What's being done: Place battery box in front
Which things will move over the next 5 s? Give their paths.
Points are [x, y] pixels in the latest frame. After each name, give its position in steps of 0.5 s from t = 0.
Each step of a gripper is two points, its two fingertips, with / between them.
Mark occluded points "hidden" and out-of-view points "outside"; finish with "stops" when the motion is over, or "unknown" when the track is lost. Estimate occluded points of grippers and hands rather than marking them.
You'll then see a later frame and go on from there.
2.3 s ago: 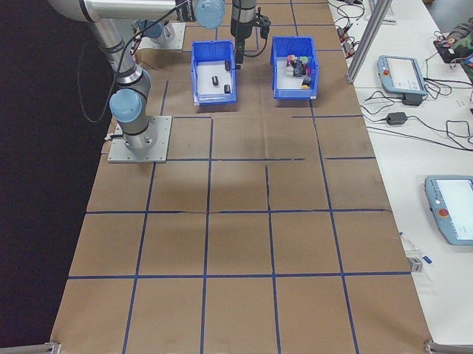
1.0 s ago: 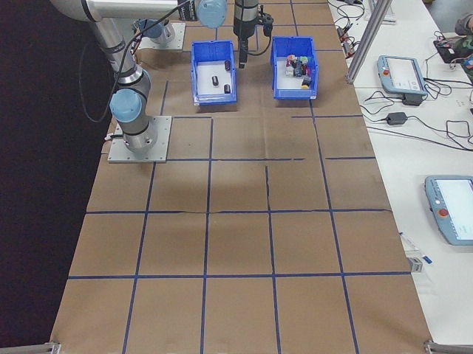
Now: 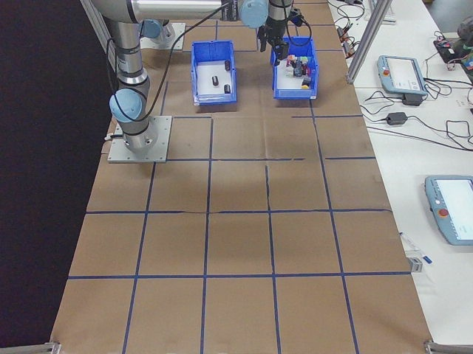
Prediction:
blue bin with black batteries: [214, 72] [214, 72] [214, 72] [214, 72] [214, 72] [214, 72] [214, 72] [216, 70] [223, 64] [230, 58] [242, 53]
blue bin with colourful buttons: [294, 67] [294, 67] [294, 67] [294, 67] [294, 67] [294, 67] [292, 68] [292, 69] [298, 74] [303, 78] [307, 86]
robot's left gripper: outside/[241, 4] [205, 15]/[221, 20] [193, 38]/[211, 38] [189, 49]/[206, 47] [186, 54]/[204, 52] [185, 61]/[203, 61] [188, 68]/[199, 68] [193, 70]/[193, 70] [195, 68]/[195, 68] [207, 56]/[207, 56] [222, 41]/[222, 41]
robot's right gripper: [263, 52]/[276, 65] [266, 48]/[284, 56] [264, 42]/[283, 46] [264, 40]/[282, 42] [262, 47]/[280, 48] [261, 57]/[275, 58] [268, 60]/[270, 60] [274, 58]/[274, 58] [279, 57]/[280, 57] [282, 66]/[283, 66] [287, 72]/[288, 72]

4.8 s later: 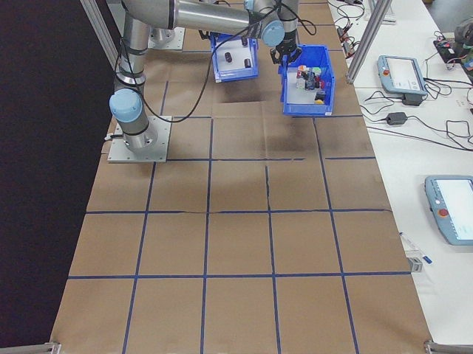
blue bin with black batteries: [234, 54] [253, 51] [273, 49] [280, 55] [287, 61] [289, 64] stops
blue bin with colourful buttons: [307, 80] [307, 93] [308, 107] [289, 113] [269, 120] [259, 122] [255, 122] [248, 116] [241, 109] [235, 99] [231, 88]
robot's left gripper: [215, 46]/[215, 46] [236, 37]/[236, 37] [253, 44]/[253, 44] [260, 55]/[260, 55] [266, 60]/[270, 60] [261, 60]/[278, 58] [260, 44]/[278, 42] [256, 7]/[269, 11] outside outside outside
robot's right gripper: [285, 70]/[286, 70] [290, 80]/[290, 80] [282, 96]/[283, 96] [262, 106]/[263, 106] [246, 111]/[247, 111] [234, 111]/[235, 111] [232, 111]/[232, 111] [222, 107]/[222, 107] [218, 98]/[219, 98] [215, 87]/[216, 87] [211, 77]/[211, 77]

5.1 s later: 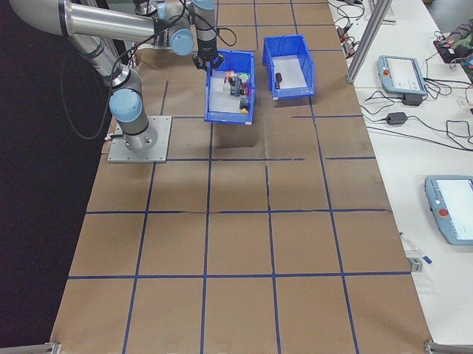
blue bin with colourful buttons: [230, 86] [228, 82] [226, 77] stops
robot's right gripper: [210, 76]/[211, 76] [209, 69]/[210, 69] [201, 66]/[217, 65] [200, 64]/[218, 64] [205, 55]/[224, 55] [217, 55]/[236, 57] [227, 56]/[245, 62] [234, 60]/[249, 69] [241, 55]/[249, 68] [247, 55]/[250, 69] [247, 56]/[246, 71]

